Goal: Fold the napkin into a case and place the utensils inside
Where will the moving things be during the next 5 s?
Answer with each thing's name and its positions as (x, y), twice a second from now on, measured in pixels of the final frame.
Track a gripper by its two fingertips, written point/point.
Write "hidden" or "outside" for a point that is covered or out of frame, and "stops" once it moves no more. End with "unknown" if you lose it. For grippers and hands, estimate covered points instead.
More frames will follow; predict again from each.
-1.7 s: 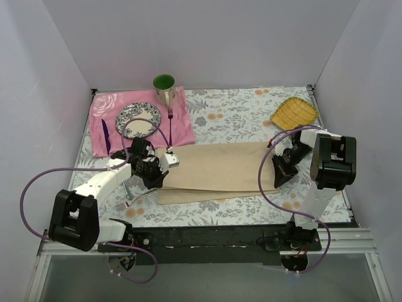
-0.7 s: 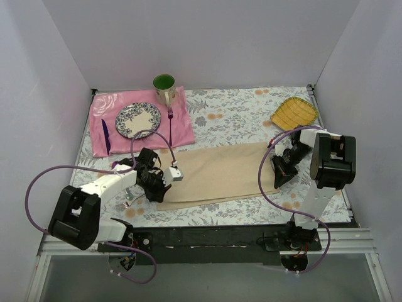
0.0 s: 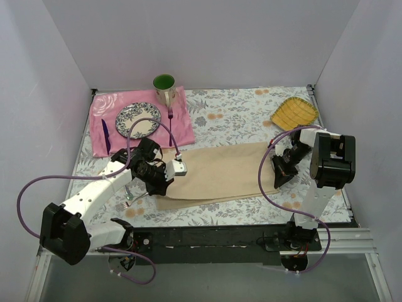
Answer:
beige cloth napkin: (217, 175) (217, 177) (218, 176) (221, 170) (222, 167) (222, 167) (222, 168) (222, 169) stops
robot's left gripper: (165, 193)/(165, 195) (162, 206)/(162, 207) (165, 201)/(166, 202) (169, 188)/(170, 189) (168, 175)/(169, 176) (168, 181)/(168, 182) (166, 192)/(166, 193) (166, 193)/(167, 195) (167, 189)/(169, 192) (167, 193)/(168, 195) (169, 190)/(170, 192)
robot's right gripper: (276, 187)/(276, 187) (276, 187)/(276, 187) (277, 186)/(277, 186) (280, 182)/(280, 182) (280, 177)/(280, 177) (281, 177)/(281, 177) (280, 181)/(280, 181) (279, 177)/(283, 178) (272, 166)/(275, 166) (265, 182)/(267, 181) (269, 173)/(272, 172)

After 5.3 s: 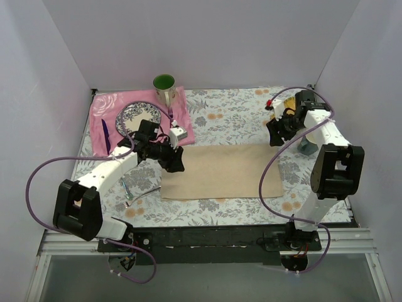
robot's left gripper: (180, 164)/(184, 169) (177, 162)/(182, 166) (173, 167)/(177, 170) (169, 188)/(171, 194) (176, 201)/(176, 204) (185, 155)/(197, 162) (186, 132)/(198, 128) (201, 154)/(211, 144) (196, 154)/(204, 142) (176, 154)/(183, 142) (183, 152)/(189, 141)
robot's right gripper: (271, 145)/(279, 137) (269, 148)/(273, 142) (272, 150)/(272, 150) (273, 152)/(273, 152) (274, 145)/(278, 142) (244, 149)/(252, 145) (239, 127)/(249, 123) (213, 145)/(221, 147) (211, 149)/(219, 154) (214, 150)/(221, 154) (204, 148)/(211, 153)

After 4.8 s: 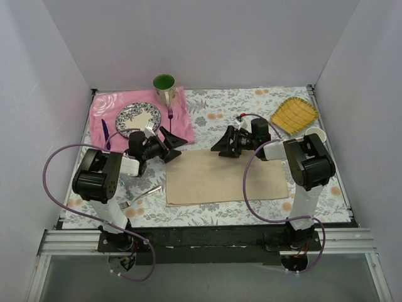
beige cloth napkin: (225, 176) (225, 176) (225, 176) (224, 176) (219, 181) stops
robot's left gripper: (181, 152)/(187, 141) (181, 156)/(189, 144) (180, 156)/(187, 144) (177, 156)/(185, 144) (176, 156)/(184, 145) (175, 160)/(184, 148) (175, 160)/(184, 149) (175, 160)/(184, 149) (174, 160)/(183, 149) (168, 159)/(176, 147) (165, 158)/(172, 147)
robot's right gripper: (211, 149)/(218, 153) (200, 148)/(207, 154) (218, 138)/(223, 146) (231, 138)/(237, 145) (219, 145)/(225, 151) (218, 144)/(223, 151) (224, 148)/(229, 156) (236, 140)/(241, 148) (243, 136)/(248, 144) (244, 136)/(249, 144) (242, 134)/(248, 141)

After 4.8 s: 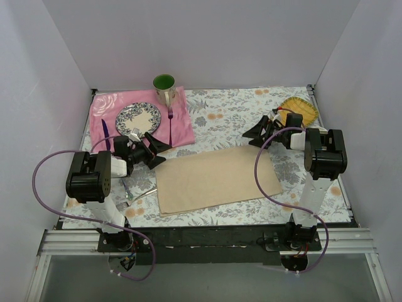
robot's left gripper: (164, 159)/(171, 147) (176, 153)/(184, 143) (177, 159)/(185, 147) (175, 160)/(183, 147) (174, 160)/(181, 147) stops
robot's right gripper: (244, 135)/(250, 142) (222, 132)/(229, 136) (198, 148)/(207, 155) (200, 144)/(207, 152) (212, 139)/(219, 147) (231, 134)/(238, 141) (242, 131)/(248, 139) (243, 130)/(248, 137) (244, 128)/(249, 135) (245, 136)/(253, 143) (250, 133)/(258, 140)

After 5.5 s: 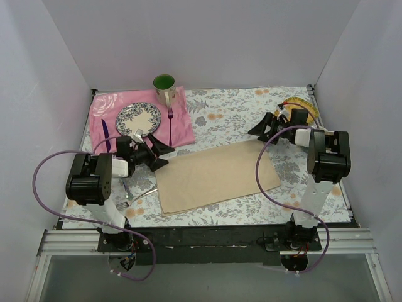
beige cloth napkin: (217, 177) (217, 177) (217, 177) (218, 176) (220, 171) stops
robot's left gripper: (168, 161)/(174, 149) (157, 143)/(170, 140) (151, 160)/(164, 172) (155, 167)/(166, 168) (169, 162)/(177, 162) (157, 157)/(165, 155) (158, 169)/(163, 168) (158, 168)/(162, 167) (160, 167)/(163, 167) stops
robot's right gripper: (249, 132)/(258, 138) (237, 117)/(247, 116) (236, 142)/(242, 139) (238, 154)/(242, 153) (248, 158)/(251, 157) (250, 154)/(253, 154) (251, 156)/(255, 155) (252, 157)/(256, 156) stops

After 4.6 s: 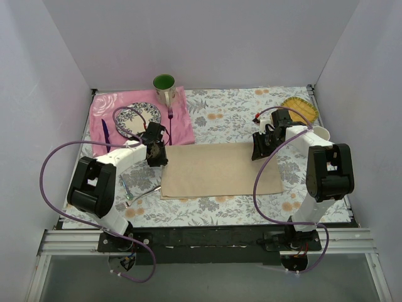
beige cloth napkin: (222, 170) (221, 170) (220, 170) (226, 169) (235, 169) (242, 168) (245, 168) (245, 169) (245, 169) (232, 175) (233, 174)
robot's left gripper: (160, 165)/(164, 164) (160, 167)/(164, 166) (162, 166)/(163, 166) (174, 151)/(175, 151) (211, 154)/(213, 154) (243, 157)/(244, 157) (250, 162)/(258, 160) (206, 148)/(216, 147) (200, 170)/(209, 169) (200, 176)/(205, 175) (199, 170)/(200, 170)
robot's right gripper: (253, 159)/(257, 158) (253, 160)/(257, 159) (253, 161)/(257, 161) (257, 159)/(260, 159) (267, 158)/(271, 157) (273, 159)/(276, 159) (274, 159)/(277, 159) (276, 158)/(278, 157) (272, 161)/(272, 161) (255, 176)/(255, 176) (264, 161)/(266, 160)

